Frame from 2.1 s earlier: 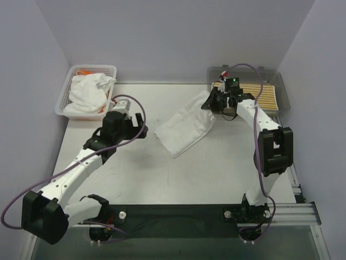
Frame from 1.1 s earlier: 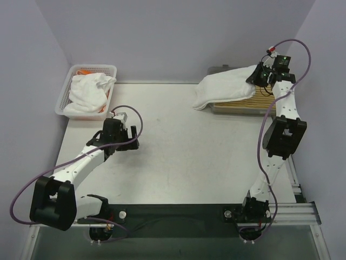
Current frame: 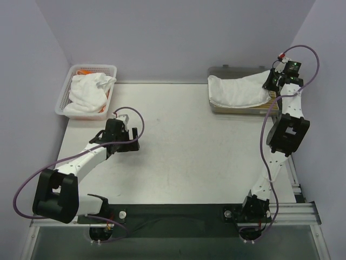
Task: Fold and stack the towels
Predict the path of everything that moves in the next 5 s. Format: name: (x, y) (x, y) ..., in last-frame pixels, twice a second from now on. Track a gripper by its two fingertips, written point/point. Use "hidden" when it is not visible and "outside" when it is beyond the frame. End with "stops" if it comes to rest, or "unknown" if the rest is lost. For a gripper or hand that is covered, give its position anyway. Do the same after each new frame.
folded white towel: (239, 92) (241, 92) (242, 92) (243, 92) (246, 94) stops
large white towel with tag: (89, 93) (89, 93) (89, 93) (89, 93) (89, 93) (89, 93) (89, 93) (89, 93) (94, 86) (121, 64) (146, 127)
robot's left gripper: (122, 148)/(139, 146) (122, 148)/(139, 146) (123, 148)/(139, 147) (123, 148)/(140, 146) (123, 148)/(140, 147) (119, 137)/(136, 135) (85, 105)/(101, 95) (84, 99)/(96, 91) (86, 83)/(87, 83) (120, 21)/(120, 21) (185, 158)/(185, 158)
robot's right gripper: (264, 85)/(265, 85) (267, 84)/(268, 84) (269, 84)/(269, 85) (271, 84)/(272, 84) (268, 85)/(282, 88) (260, 79)/(278, 85) (225, 118)/(243, 121) (208, 136)/(225, 135) (207, 138)/(223, 137) (209, 140)/(225, 138) (217, 143)/(235, 140)

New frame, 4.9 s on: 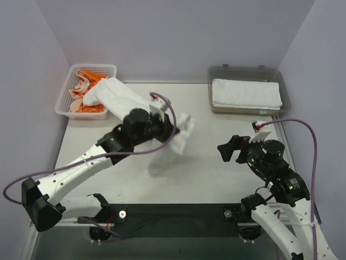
large white towel with tag: (145, 122) (155, 156) (159, 171) (160, 170) (161, 170) (167, 177) (167, 177) (165, 175) stops
robot's left gripper: (178, 129)/(179, 129) (192, 172)/(201, 185) (126, 142)/(139, 139) (124, 153)/(136, 147) (132, 150)/(134, 149) (148, 166)/(148, 166) (117, 142)/(129, 132) (121, 124)/(131, 120) (119, 129)/(128, 125) (117, 132)/(124, 129) (120, 131)/(120, 131)
robot's right gripper: (216, 143)/(234, 140) (209, 146)/(225, 144) (176, 162)/(189, 155) (170, 173)/(179, 167) (180, 166)/(180, 166) (194, 156)/(194, 156) (190, 175)/(202, 165) (198, 169)/(214, 159) stops

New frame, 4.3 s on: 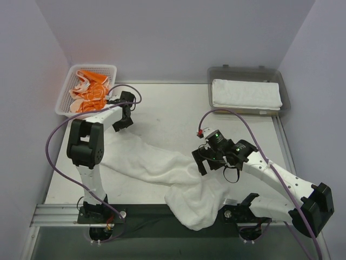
large white towel with tag: (165, 175) (165, 174) (164, 172) (164, 171) (164, 169) (164, 166) (164, 166) (164, 163) (165, 139) (177, 114) (194, 106)
robot's left gripper: (117, 130)/(125, 126) (120, 131)/(121, 131) (117, 121)/(117, 121) (98, 107)/(98, 107) (81, 115)/(81, 115) (81, 119)/(81, 119) (80, 119)/(80, 119) (81, 119)/(81, 119) (78, 97)/(78, 97) (68, 62)/(68, 62) (100, 42)/(100, 42)
robot's right gripper: (198, 169)/(214, 160) (197, 169)/(213, 160) (203, 165)/(220, 161) (206, 181)/(218, 179) (207, 174)/(211, 173) (216, 153)/(227, 154) (219, 174)/(231, 177) (221, 177)/(225, 178) (229, 139)/(230, 139) (263, 106)/(264, 106) (276, 101)/(278, 101)

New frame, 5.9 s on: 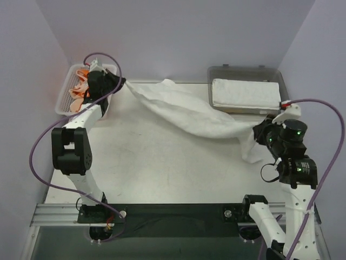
large white towel with tag: (196, 114) (177, 136) (183, 142) (184, 143) (186, 146) (190, 153) (190, 153) (188, 154) (176, 159) stops
robot's left gripper: (124, 78)/(124, 78) (107, 101)/(115, 94) (108, 88)/(122, 82) (153, 126)/(167, 124) (158, 115)/(171, 113) (173, 111)/(186, 112) (123, 104)/(140, 101) (96, 136)/(113, 131) (89, 134)/(107, 129) (125, 136)/(142, 133) (141, 158)/(155, 156)
robot's right gripper: (254, 124)/(255, 124) (211, 177)/(221, 177) (205, 180)/(218, 175) (207, 160)/(218, 158) (197, 182)/(207, 179) (173, 181)/(182, 176) (175, 178)/(182, 174) (169, 188)/(171, 186) (133, 184)/(141, 178) (189, 152)/(198, 150) (205, 172)/(214, 172)

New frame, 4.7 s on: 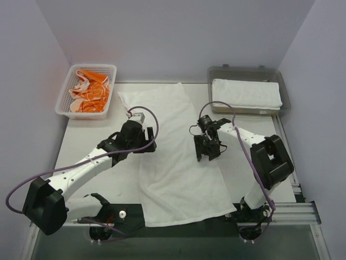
large white towel with tag: (176, 159) (180, 161) (183, 162) (182, 163) (180, 164) (180, 164) (178, 161) (171, 158) (169, 159) (167, 164) (165, 183)
robot's left gripper: (140, 146)/(156, 145) (138, 160)/(153, 158) (143, 159)/(154, 158) (145, 160)/(145, 160) (123, 166)/(124, 166) (142, 160)/(158, 159) (139, 151)/(153, 148) (130, 146)/(143, 143) (127, 127)/(141, 124) (136, 133)/(146, 132) (127, 167)/(138, 163)
robot's right gripper: (198, 161)/(207, 160) (209, 181)/(218, 182) (199, 146)/(208, 146) (196, 148)/(204, 148) (195, 148)/(204, 147) (196, 145)/(205, 144) (177, 187)/(184, 180) (155, 196)/(161, 189) (182, 135)/(190, 132) (188, 143)/(195, 141) (190, 173)/(197, 171)

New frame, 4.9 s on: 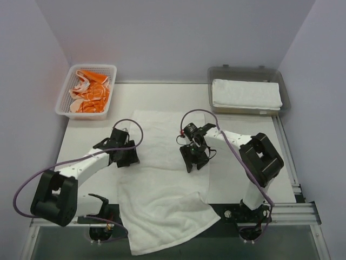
large white towel with tag: (165, 183) (164, 185) (164, 185) (164, 185) (164, 185) (164, 185) (164, 185) (164, 185) (164, 185) (167, 160) (171, 121)
robot's left gripper: (129, 164)/(139, 161) (120, 128)/(137, 125) (124, 113)/(136, 112) (127, 113)/(138, 112) (128, 113)/(136, 112) (127, 113)/(134, 113) (124, 116)/(135, 115) (126, 117)/(134, 116) (131, 116)/(131, 116) (129, 94)/(129, 94) (126, 45)/(126, 45)
robot's right gripper: (189, 171)/(196, 168) (194, 121)/(204, 119) (197, 115)/(205, 114) (193, 113)/(201, 113) (193, 115)/(201, 116) (193, 115)/(201, 116) (197, 116)/(197, 116) (196, 116)/(197, 116) (196, 116)/(197, 116) (200, 94)/(201, 94) (213, 42)/(213, 42)

